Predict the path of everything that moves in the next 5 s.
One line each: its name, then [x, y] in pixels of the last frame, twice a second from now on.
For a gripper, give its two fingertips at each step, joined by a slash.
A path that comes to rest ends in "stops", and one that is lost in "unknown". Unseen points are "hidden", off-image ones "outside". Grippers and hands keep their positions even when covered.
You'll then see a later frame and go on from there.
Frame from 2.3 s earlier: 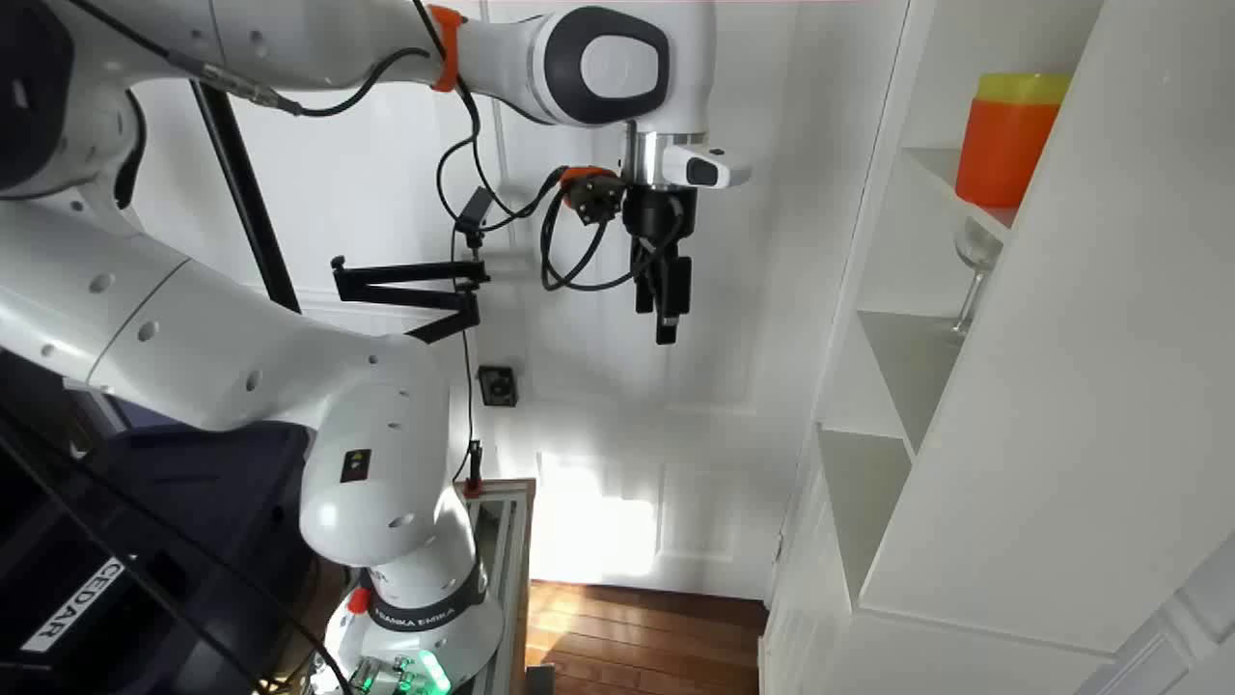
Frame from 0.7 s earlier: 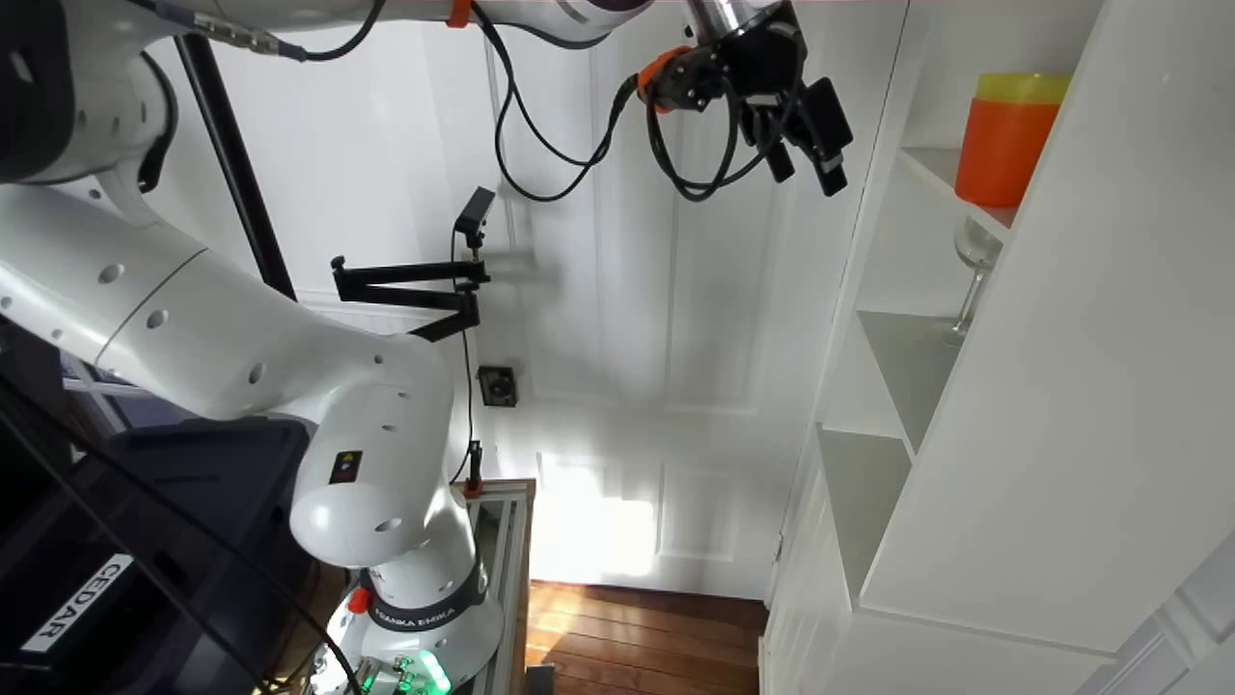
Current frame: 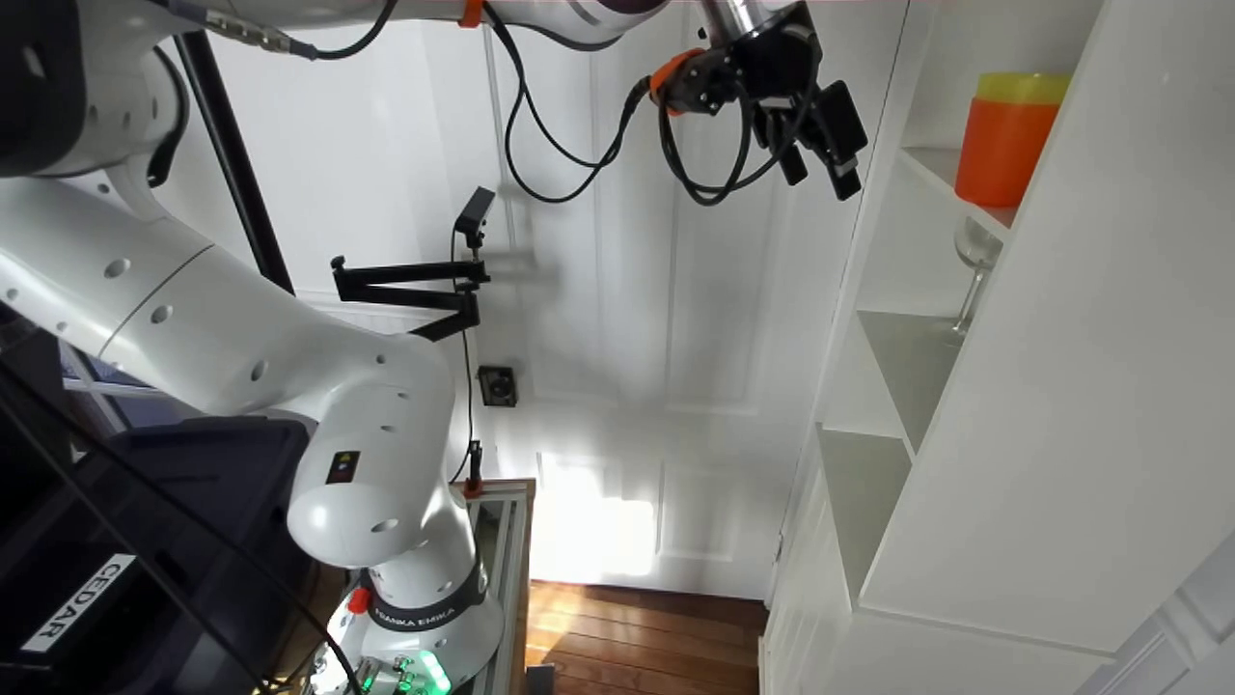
stacked orange and yellow cups: [1007, 141] [1007, 141] [1007, 141] [1007, 141] [1007, 141] [1007, 141] [1007, 141] [1009, 140] [1006, 132] [975, 122] [896, 98]
gripper: [849, 193]/[802, 181] [901, 179]/[848, 170] [936, 179]/[881, 170] [956, 180]/[905, 165] [986, 190]/[934, 171] [997, 206]/[947, 182] [1008, 196]/[956, 172] [1018, 197]/[972, 174] [1029, 200]/[989, 180] [988, 182]/[937, 171] [908, 171]/[851, 169]

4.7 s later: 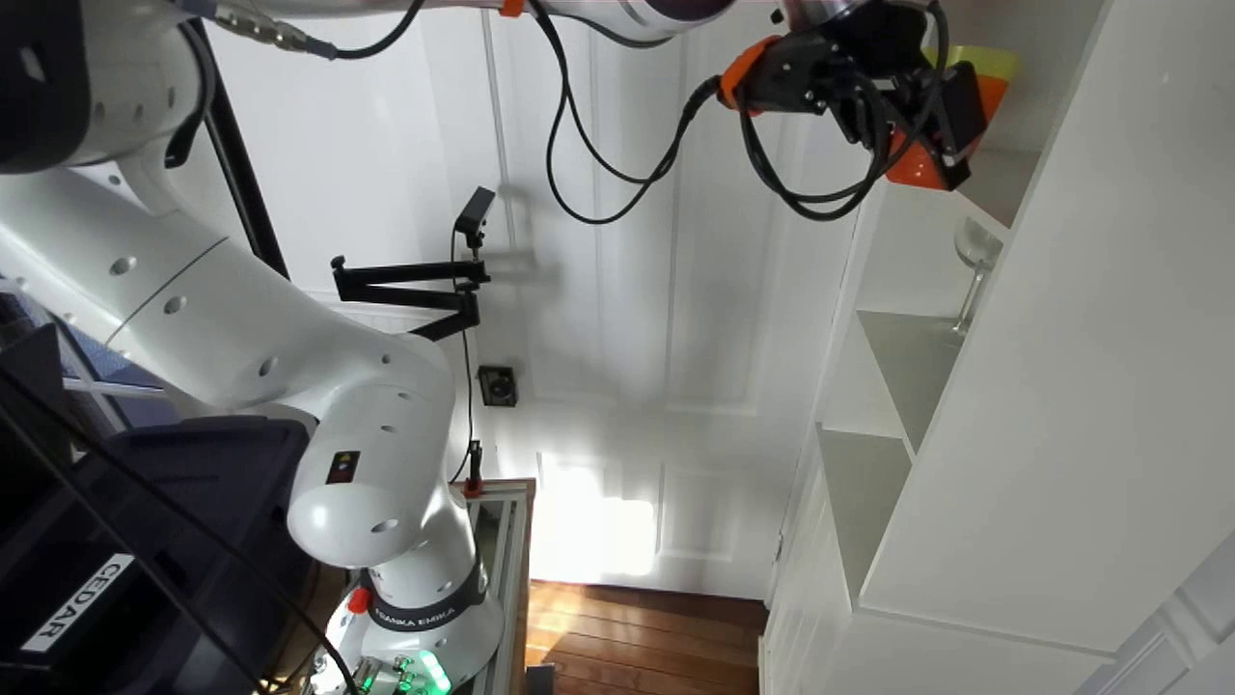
stacked orange and yellow cups: [947, 118] [873, 85] [818, 0] hidden hidden hidden hidden hidden hidden hidden hidden
gripper: [957, 183]/[905, 175] [889, 158]/[829, 159] [858, 55]/[789, 68] [868, 22]/[797, 40] outside outside outside outside outside outside outside

